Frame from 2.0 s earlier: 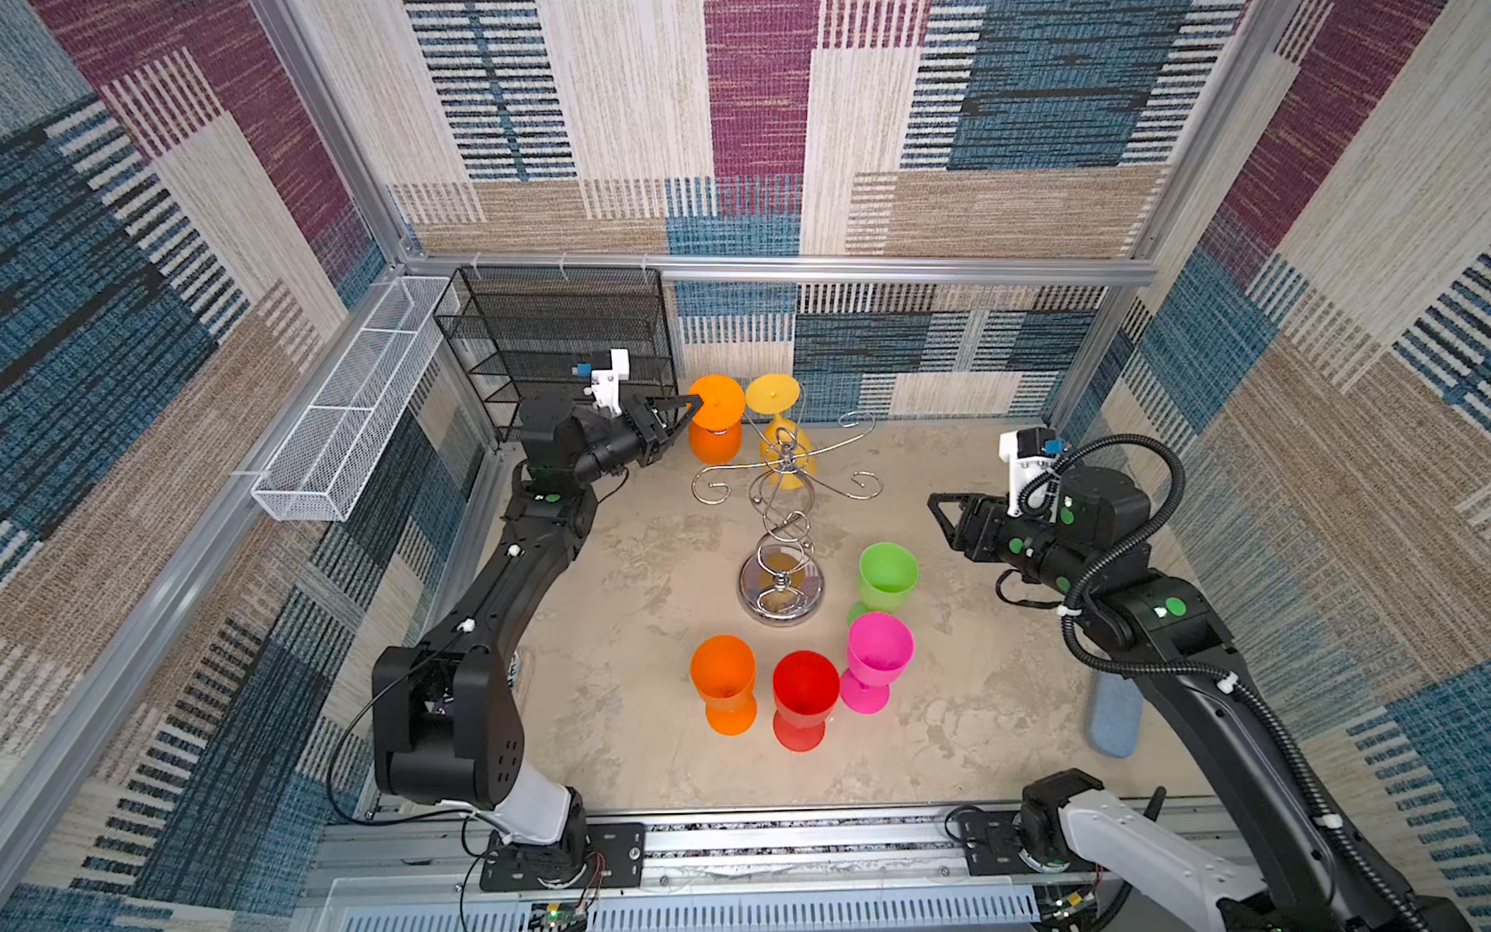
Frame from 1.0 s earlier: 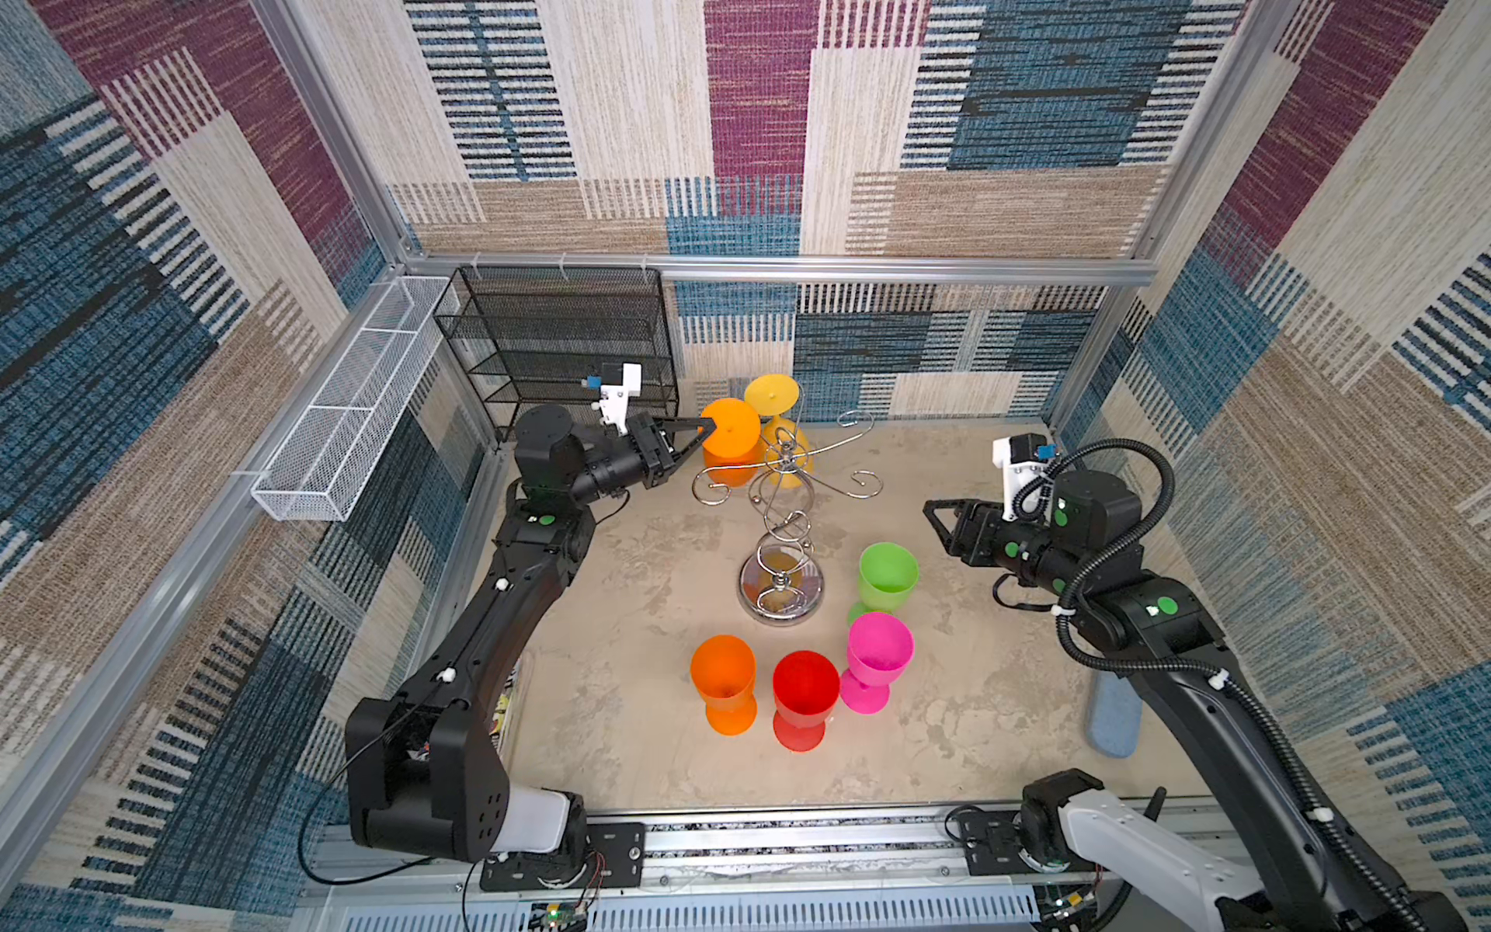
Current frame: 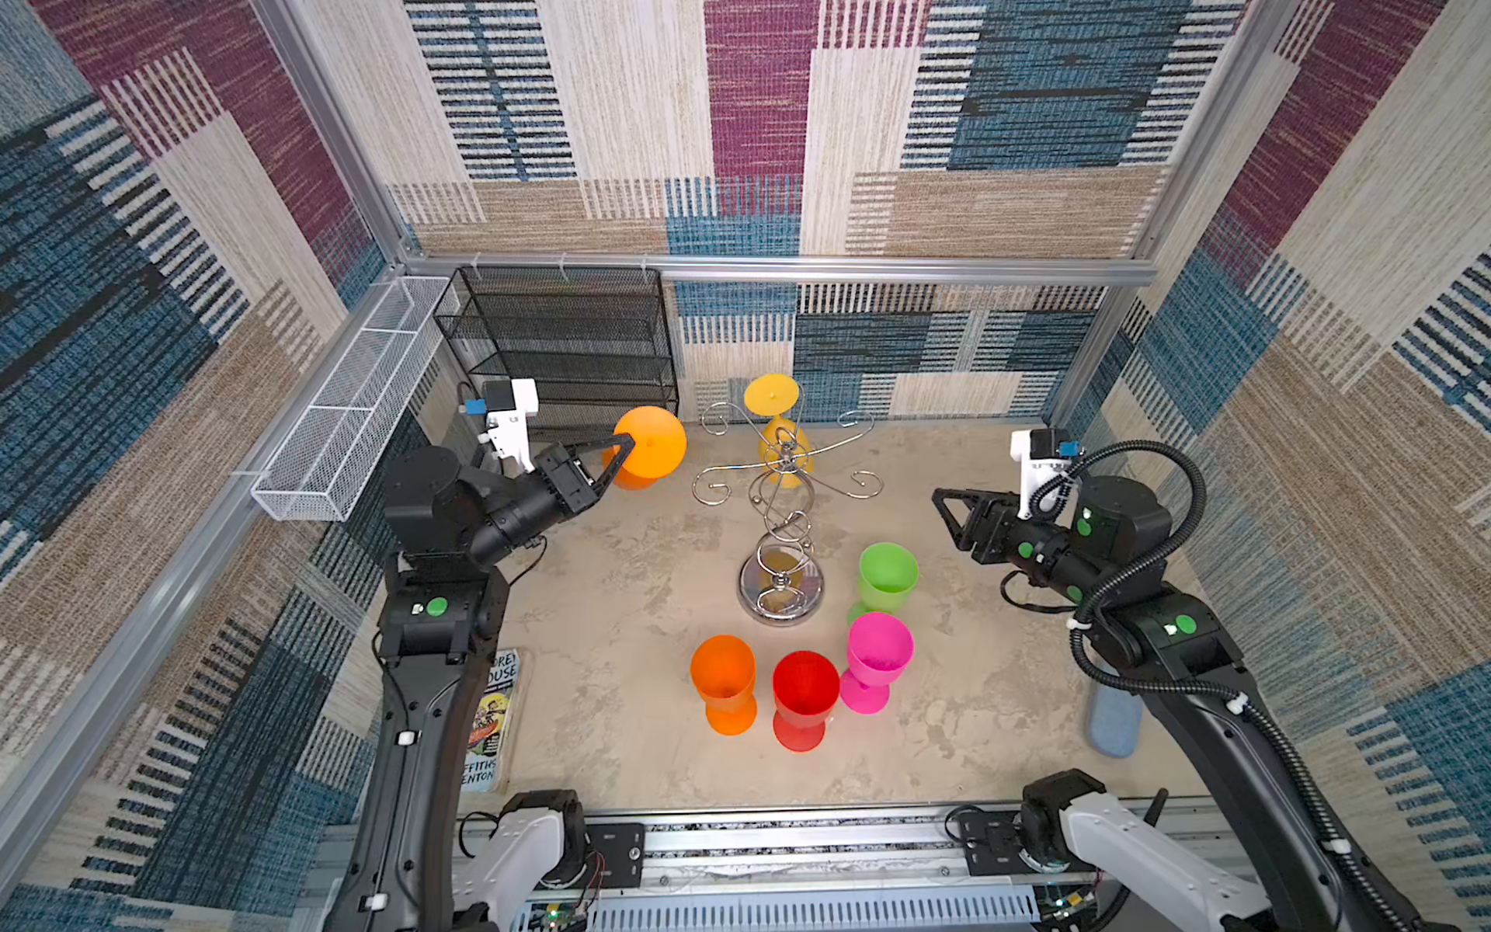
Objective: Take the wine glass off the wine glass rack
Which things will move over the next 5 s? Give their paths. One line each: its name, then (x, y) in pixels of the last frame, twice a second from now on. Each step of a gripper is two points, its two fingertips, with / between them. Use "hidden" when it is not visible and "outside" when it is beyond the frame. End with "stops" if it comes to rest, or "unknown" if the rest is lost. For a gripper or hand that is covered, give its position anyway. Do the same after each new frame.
orange wine glass: (648, 450) (652, 410) (777, 397) (846, 385) (849, 389) (852, 394) (859, 397) (868, 398) (870, 397) (876, 400) (923, 339)
robot's left gripper: (630, 440)/(631, 440) (628, 406)/(629, 405) (735, 392)/(734, 392) (781, 379)/(779, 379) (782, 386)/(780, 386) (787, 387)/(785, 386) (791, 387)/(789, 386) (802, 387)/(800, 386) (804, 384)/(801, 383) stops
robot's right gripper: (935, 494)/(963, 494) (919, 465)/(939, 459) (900, 458)/(911, 445) (923, 462)/(923, 442) (926, 444)/(917, 425) (916, 433)/(905, 422) (921, 426)/(909, 413) (927, 425)/(916, 411) (925, 422)/(918, 414) (927, 422)/(926, 421) (962, 392)/(961, 390)

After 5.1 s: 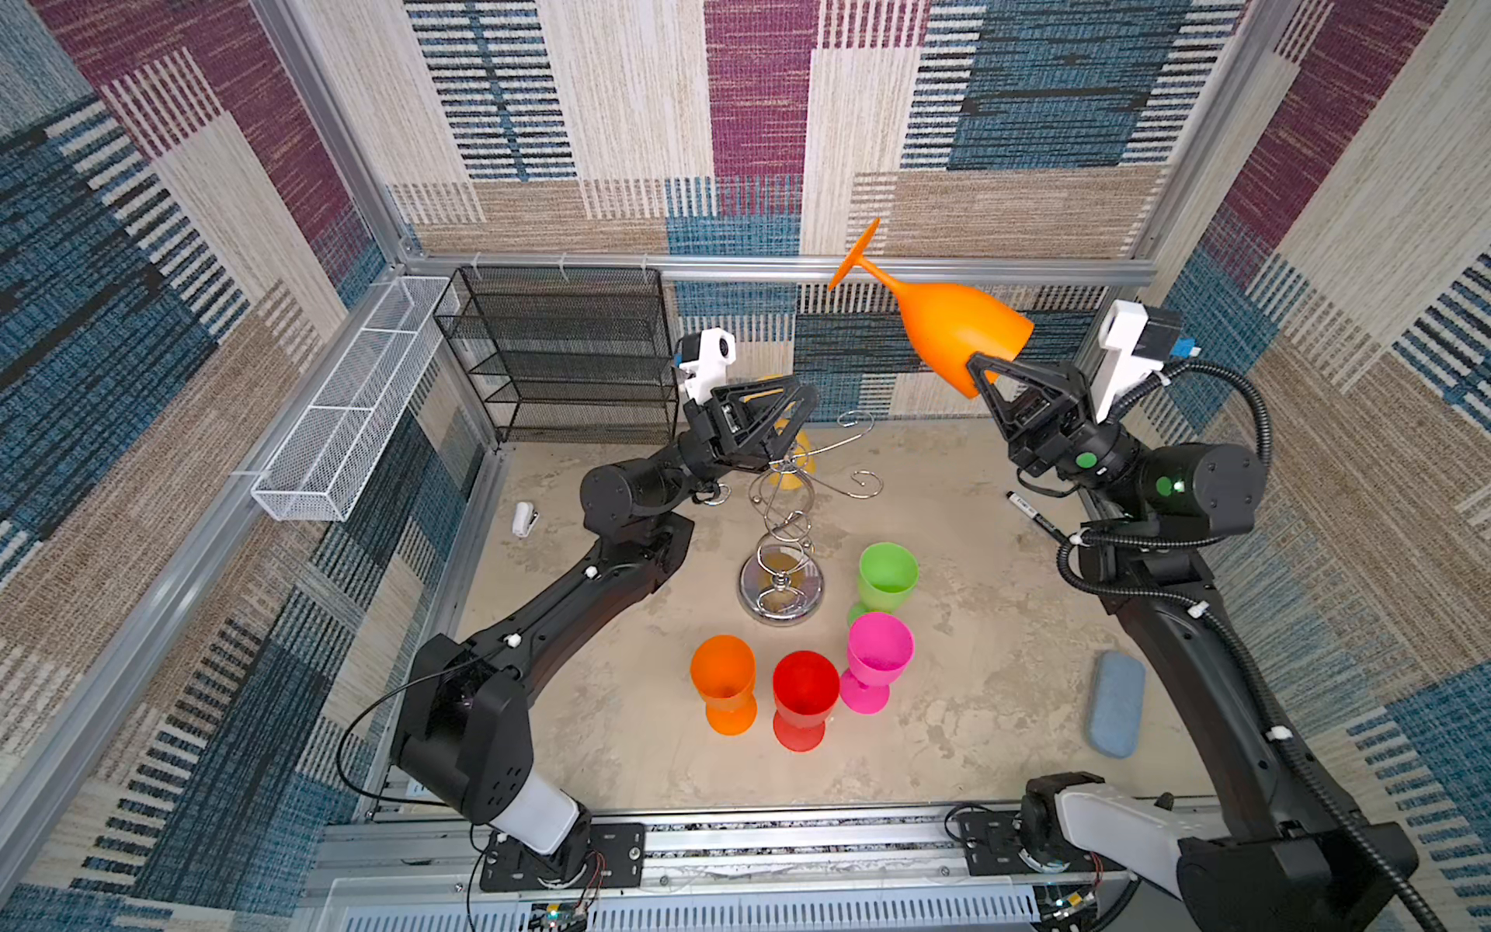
orange wine glass: (939, 317) (970, 368) (958, 468) (936, 530) (928, 548) (924, 545) (918, 538) stops
robot's left gripper: (815, 391)/(797, 383) (817, 407)/(802, 407) (791, 447)/(790, 458) (785, 463)/(787, 475) (787, 470)/(788, 482) (787, 475)/(788, 487) (788, 480)/(789, 492) (789, 481)/(790, 493) (781, 463)/(786, 473) (700, 358)/(712, 354) (724, 347)/(733, 342)
robot's right gripper: (974, 358)/(974, 357) (985, 366)/(986, 366) (954, 466)/(956, 467) (922, 526)/(924, 526) (909, 545)/(911, 545) (904, 541)/(906, 541) (896, 536)/(907, 534) (891, 528)/(908, 526) (897, 500)/(915, 497) (933, 465)/(964, 460) (938, 470)/(969, 465)

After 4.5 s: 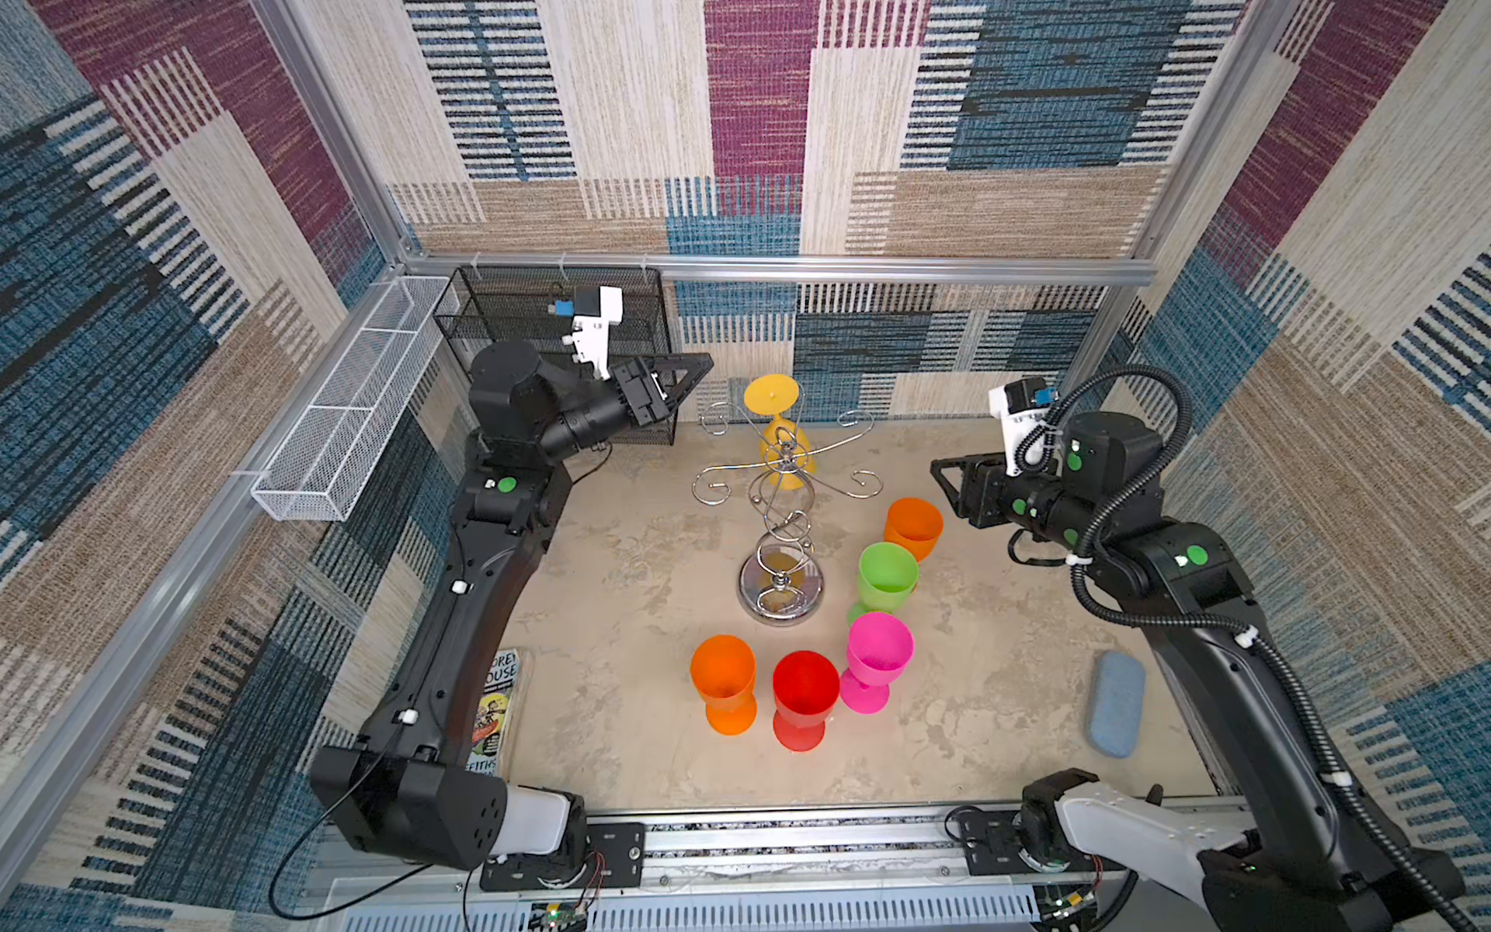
yellow wine glass: (783, 436) (783, 436) (783, 436) (785, 436) (783, 433) (778, 410) (774, 412) (771, 399) (769, 389) stops
robot's left gripper: (700, 366)/(711, 361) (723, 344)/(732, 339) (745, 385)/(753, 378) (757, 395)/(764, 390) (759, 393)/(762, 390) (757, 388)/(758, 388) (752, 385)/(753, 384) (742, 356)/(742, 355) stops

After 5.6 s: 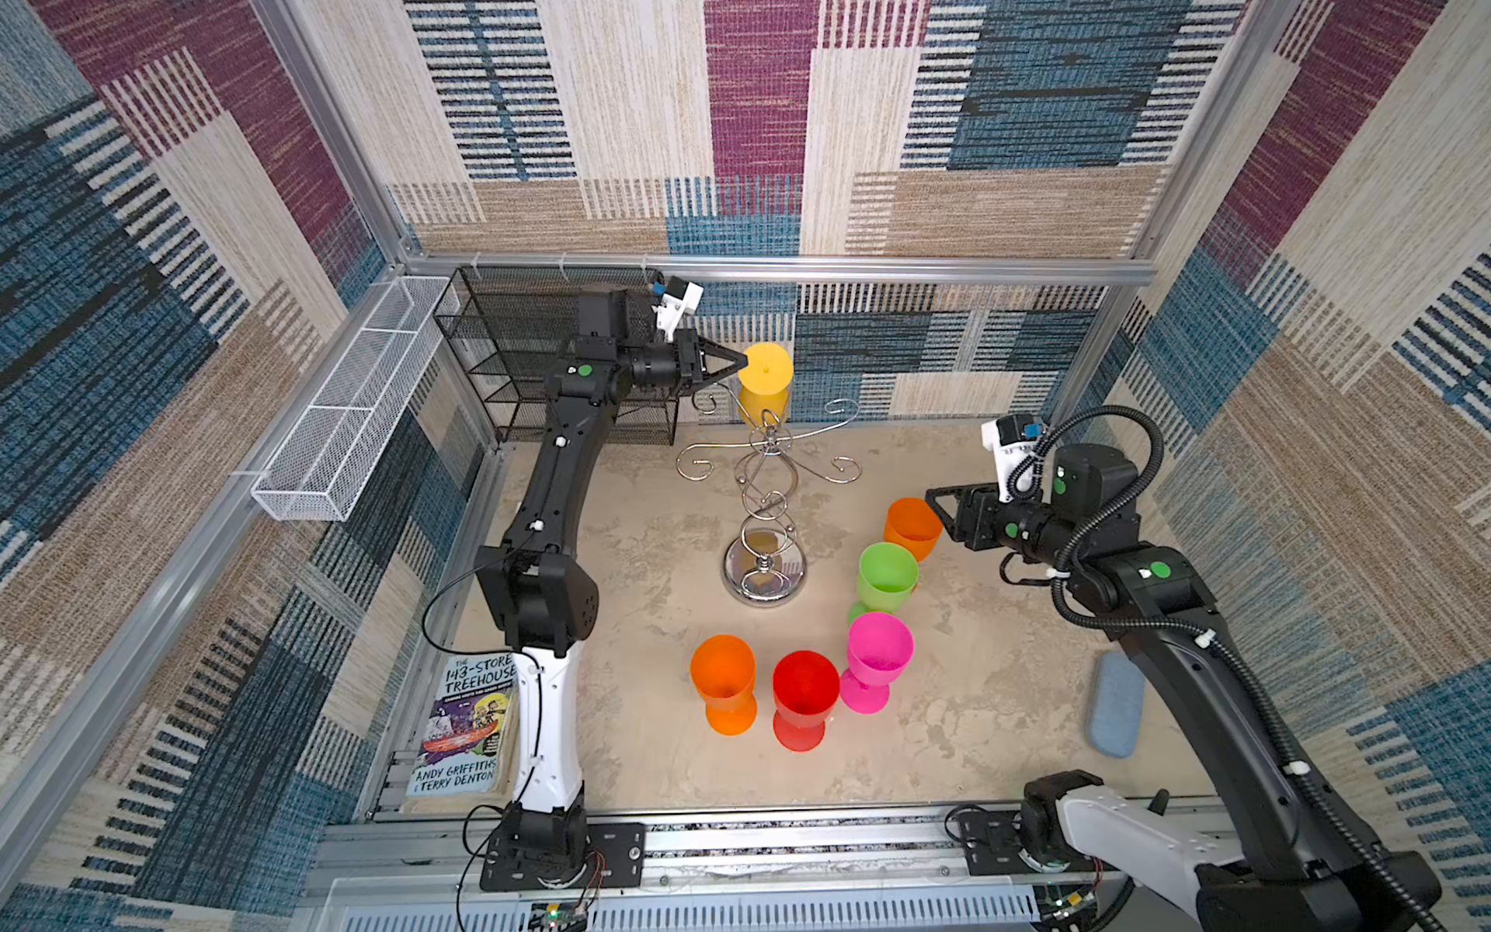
yellow wine glass: (764, 389) (764, 384) (772, 380) (781, 380) (784, 387) (763, 396) (729, 380) (693, 348) (718, 327) (771, 325) (822, 367)
robot's left gripper: (747, 362)/(748, 361) (745, 358)/(746, 357) (752, 353)/(753, 352) (763, 352)/(763, 351) (764, 360)/(765, 360) (745, 368)/(746, 368) (713, 357)/(714, 356) (674, 328)/(675, 327) (655, 291)/(656, 290) (722, 326)/(722, 326) (758, 370)/(757, 370)
robot's right gripper: (927, 495)/(955, 492) (930, 494)/(957, 491) (931, 496)/(958, 493) (931, 499)/(958, 497) (931, 501)/(958, 499) (931, 502)/(958, 500) (929, 503)/(955, 500) (930, 502)/(956, 500) (934, 495)/(958, 490) (930, 478)/(942, 464) (928, 467)/(924, 445)

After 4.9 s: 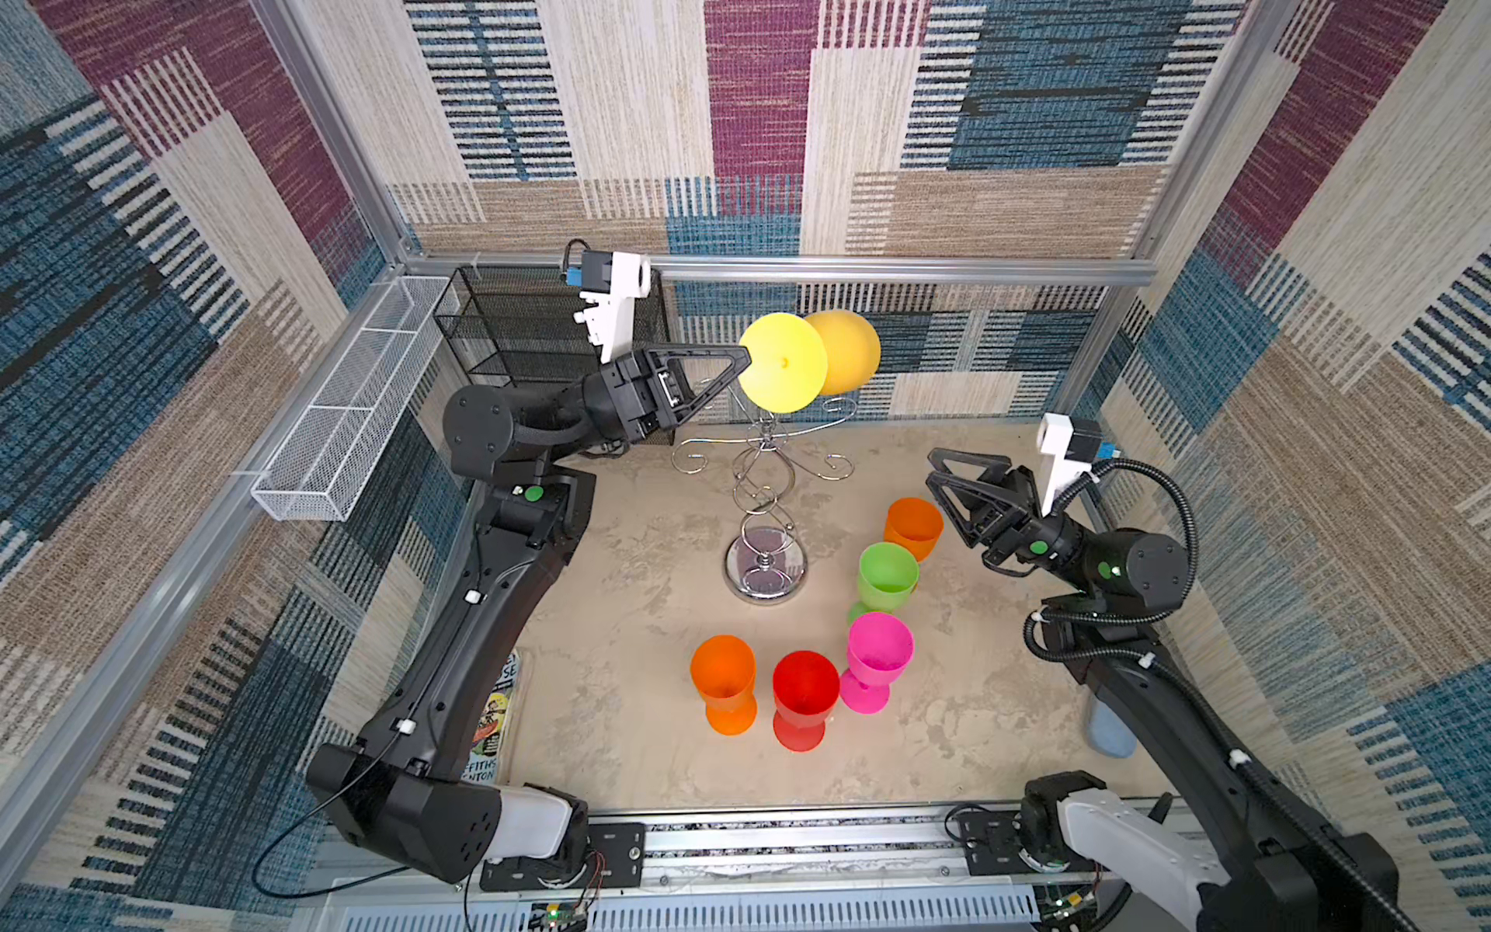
yellow wine glass: (815, 356) (839, 397) (841, 401) (845, 401) (860, 408) (869, 412) (871, 409) (879, 405) (904, 382) (972, 325) (990, 381)
robot's left gripper: (748, 355)/(747, 356) (767, 400)/(766, 400) (772, 400)/(771, 400) (768, 396)/(767, 396) (787, 401)/(786, 401) (794, 402)/(792, 401) (793, 398)/(792, 398) (795, 385)/(790, 383) (808, 397)/(792, 393) (808, 404)/(803, 405) (746, 445)/(763, 455)
robot's right gripper: (932, 476)/(933, 453) (923, 442)/(912, 426) (919, 435)/(906, 423) (925, 437)/(912, 424) (928, 435)/(914, 421) (927, 438)/(915, 426) (927, 435)/(920, 428) (937, 433)/(934, 430) (956, 429)/(955, 427) (996, 323)/(997, 322) (995, 384)/(997, 384)

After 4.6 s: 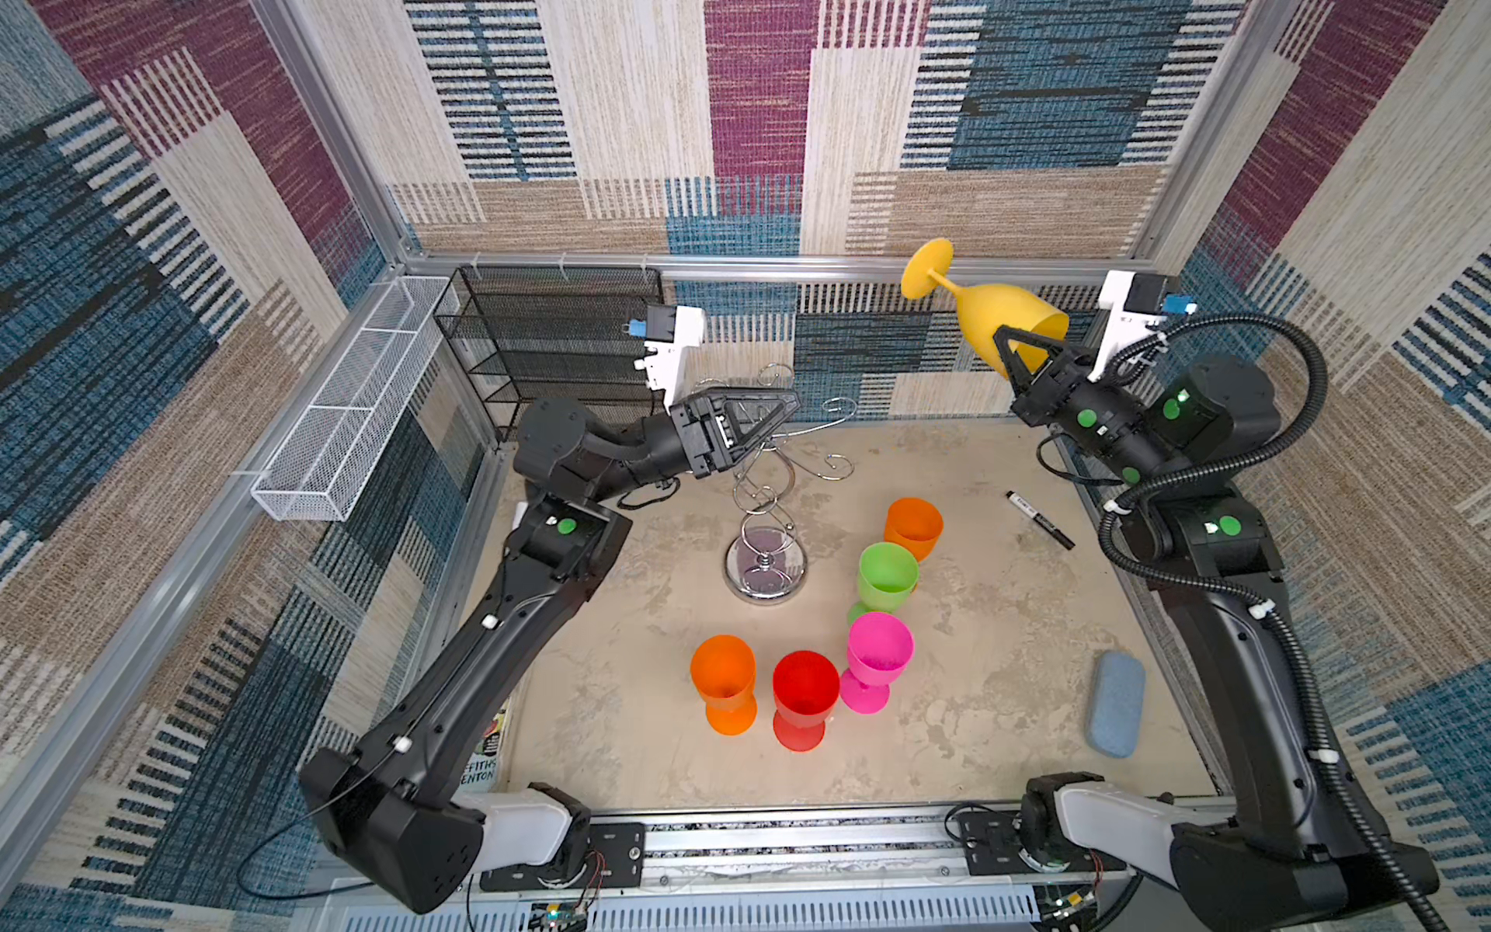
yellow wine glass: (988, 312) (991, 399) (978, 474) (966, 500) (961, 497) (955, 496) stops
robot's left gripper: (795, 396)/(796, 400) (741, 456)/(758, 467) (743, 481)/(759, 494) (751, 491)/(765, 504) (757, 493)/(770, 507) (758, 496)/(771, 508) (758, 496)/(771, 509) (739, 488)/(757, 500) (603, 500)/(648, 504) (566, 563)/(616, 558) (554, 574)/(599, 568)
robot's right gripper: (1000, 331)/(1002, 331) (991, 396)/(993, 396) (975, 470)/(976, 470) (944, 497)/(946, 497) (938, 493)/(940, 493) (934, 487)/(941, 487) (932, 476)/(944, 476) (954, 444)/(971, 444) (994, 472)/(1060, 474) (989, 501)/(1056, 512) (983, 521)/(1046, 534)

